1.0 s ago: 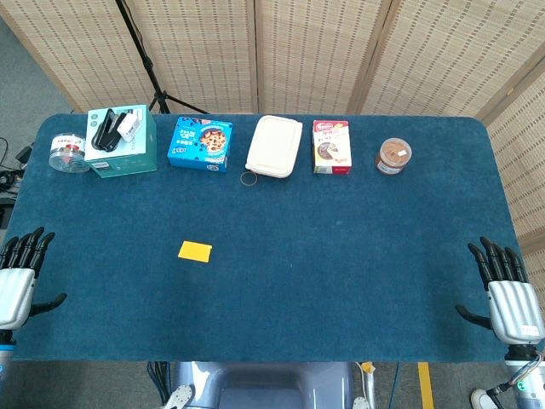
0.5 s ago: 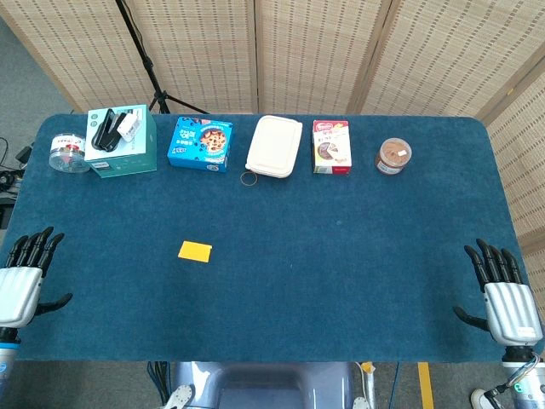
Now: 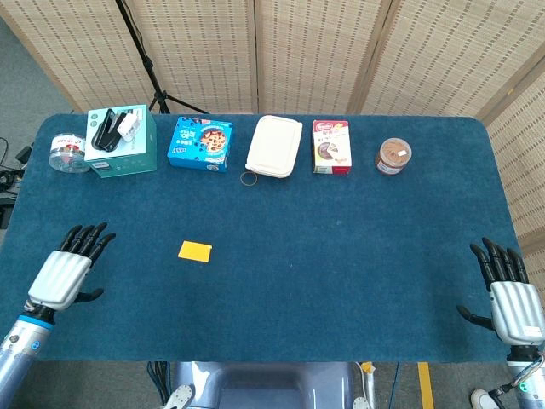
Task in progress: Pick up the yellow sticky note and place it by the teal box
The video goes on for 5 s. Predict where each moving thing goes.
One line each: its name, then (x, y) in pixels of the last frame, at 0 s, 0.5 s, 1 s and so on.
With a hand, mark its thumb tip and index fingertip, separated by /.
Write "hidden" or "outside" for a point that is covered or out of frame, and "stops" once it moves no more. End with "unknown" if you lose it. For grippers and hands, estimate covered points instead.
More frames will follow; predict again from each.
left robot hand: (103, 291)/(115, 234) (140, 280)/(167, 236) (169, 272)/(196, 232) (186, 275)/(214, 239) (186, 276)/(214, 245) (179, 272)/(205, 243) (180, 265)/(202, 238) (195, 260)/(214, 237) (199, 254)/(216, 236) (201, 253)/(216, 236) (203, 251)/(216, 236)

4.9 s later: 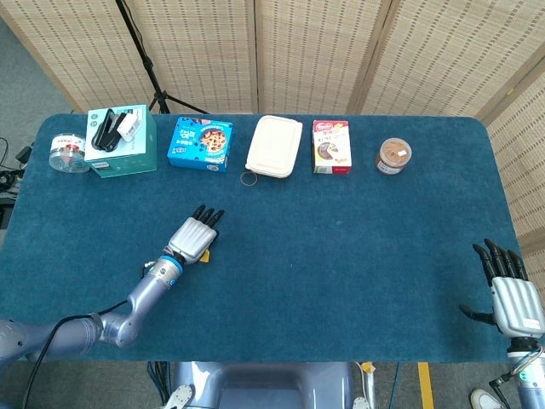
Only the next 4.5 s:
yellow sticky note: (195, 251) (195, 251) (195, 251) (195, 251) (187, 251) (168, 246) (152, 234) (180, 215) (164, 189) (106, 187)
left robot hand: (203, 251)/(216, 236) (203, 251)/(215, 236) (203, 250)/(214, 236) (202, 249)/(212, 237) (187, 248)/(194, 239) (158, 242)/(165, 233) (140, 236)/(146, 227) (161, 238)/(173, 215) (146, 257)/(159, 201) (108, 261)/(105, 201)

